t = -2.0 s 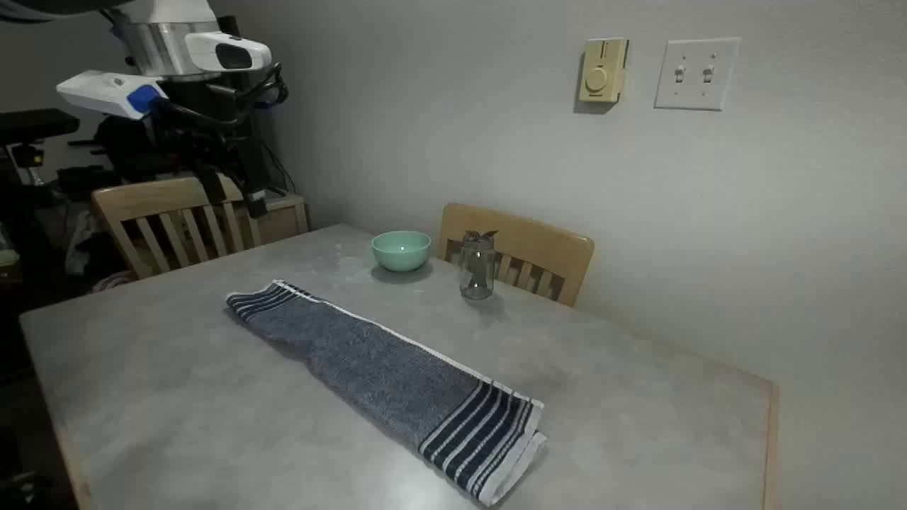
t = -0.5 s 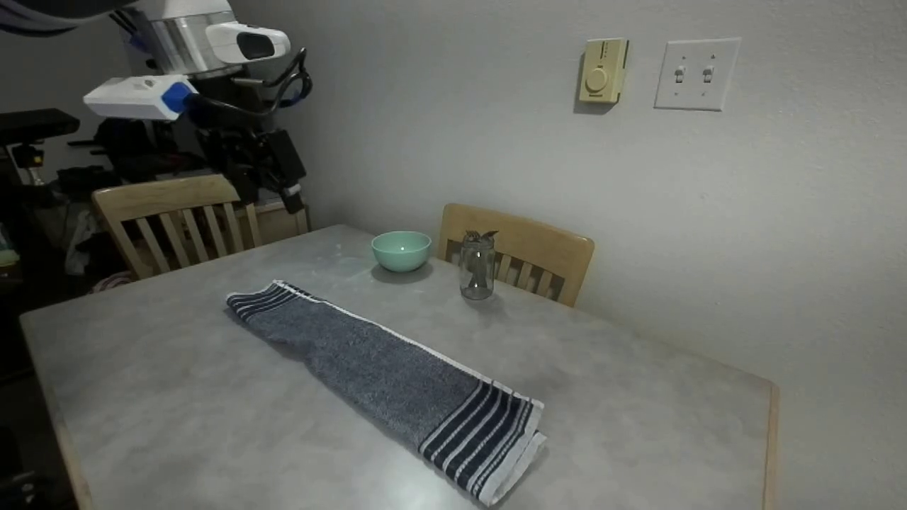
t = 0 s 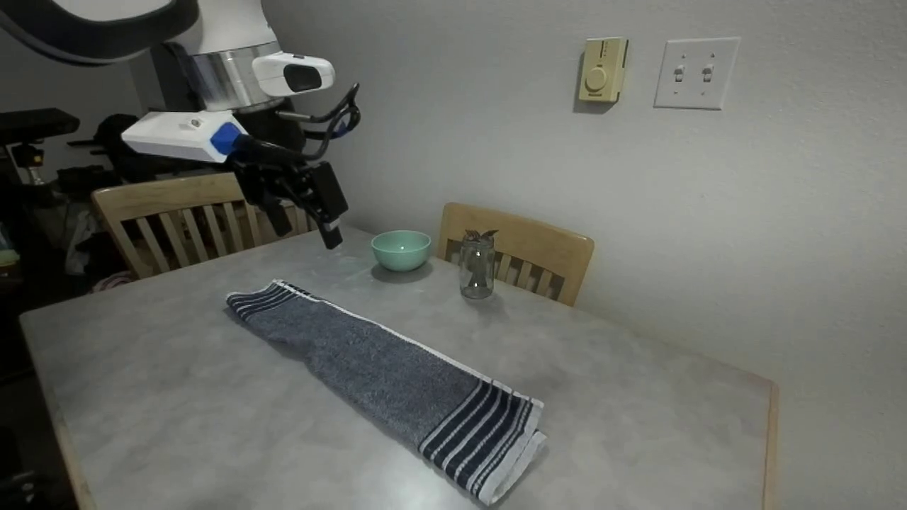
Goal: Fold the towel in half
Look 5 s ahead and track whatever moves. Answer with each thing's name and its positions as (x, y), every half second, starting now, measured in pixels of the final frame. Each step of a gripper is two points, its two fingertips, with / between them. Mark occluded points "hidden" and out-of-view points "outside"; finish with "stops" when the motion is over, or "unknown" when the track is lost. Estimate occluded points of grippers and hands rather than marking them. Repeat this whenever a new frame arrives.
gripper: (335, 242)/(288, 233) (336, 242)/(289, 233) (339, 240)/(287, 236) (373, 243)/(316, 251) (410, 300)/(349, 296) (409, 317)/(345, 303) (484, 329)/(416, 322) (574, 406)/(498, 381) (578, 395)/(503, 377) (572, 401)/(497, 388) (566, 446)/(496, 422)

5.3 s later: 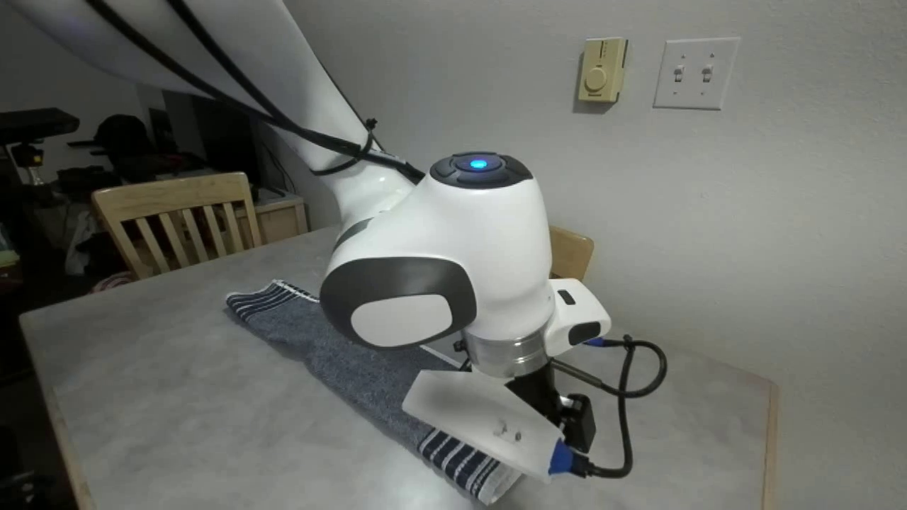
blue striped towel: (388, 380) (388, 380) (388, 380) (388, 380) (388, 380) (388, 380) (388, 378) (388, 375) (387, 365) (383, 354) (370, 342)
gripper: (563, 453)/(497, 425) (561, 462)/(496, 431) (558, 460)/(494, 429) (526, 466)/(468, 433) (533, 470)/(475, 434) (534, 470)/(482, 436) (518, 451)/(496, 437) (503, 438)/(498, 434) (519, 411)/(513, 408) (513, 352)/(508, 351) (453, 301)/(448, 300)

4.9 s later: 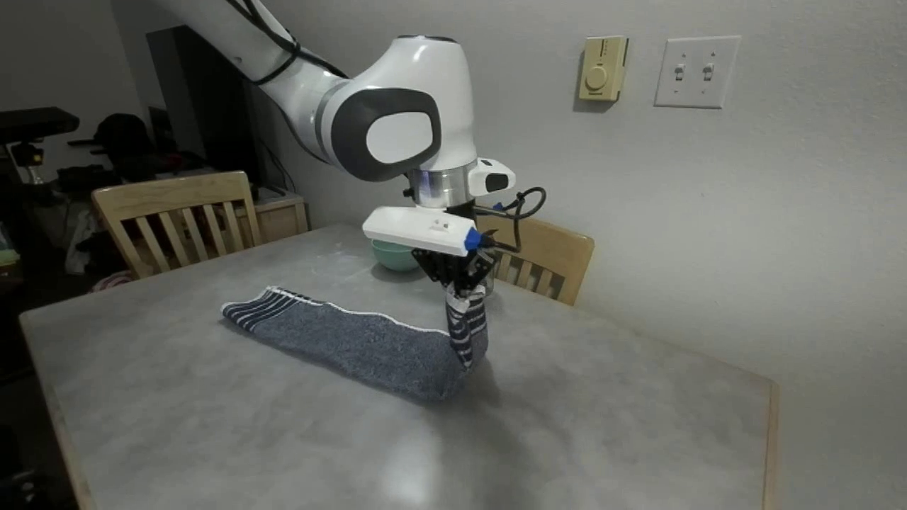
blue striped towel: (371, 343) (361, 338) (353, 331) (344, 325) (334, 319) (326, 316) (324, 319) (322, 320) (318, 318) (315, 315) (311, 315)
gripper: (462, 305)/(457, 304) (407, 290)/(403, 289) (374, 278)/(369, 277) (345, 268)/(340, 268) (329, 253)/(325, 253) (313, 254)/(309, 254) (320, 263)/(316, 263) (313, 272)/(308, 271) (292, 268)/(288, 267) (282, 258)/(278, 258) (273, 262)/(268, 262)

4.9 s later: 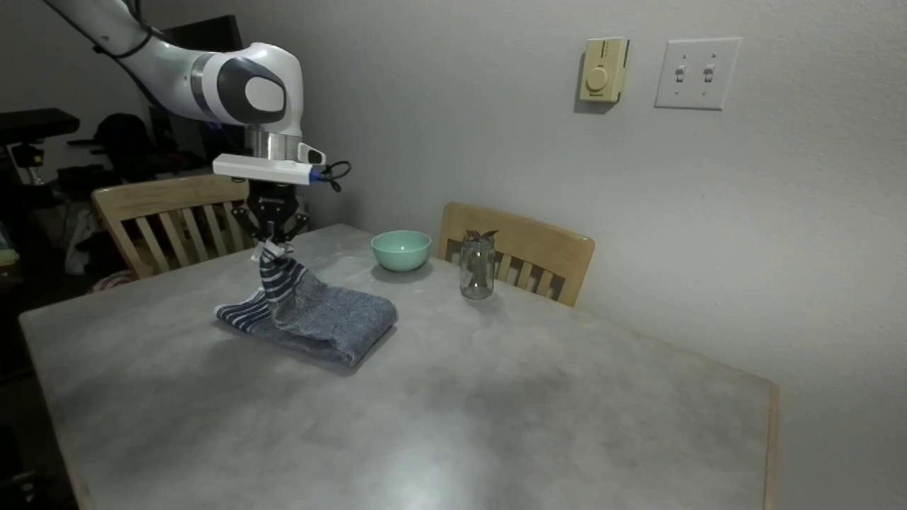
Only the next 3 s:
gripper: (276, 260)/(271, 259) (264, 271)/(260, 271) (265, 275)/(260, 275) (277, 266)/(246, 263) (306, 255)/(258, 252) (367, 259)/(319, 265) (369, 259)/(321, 265)

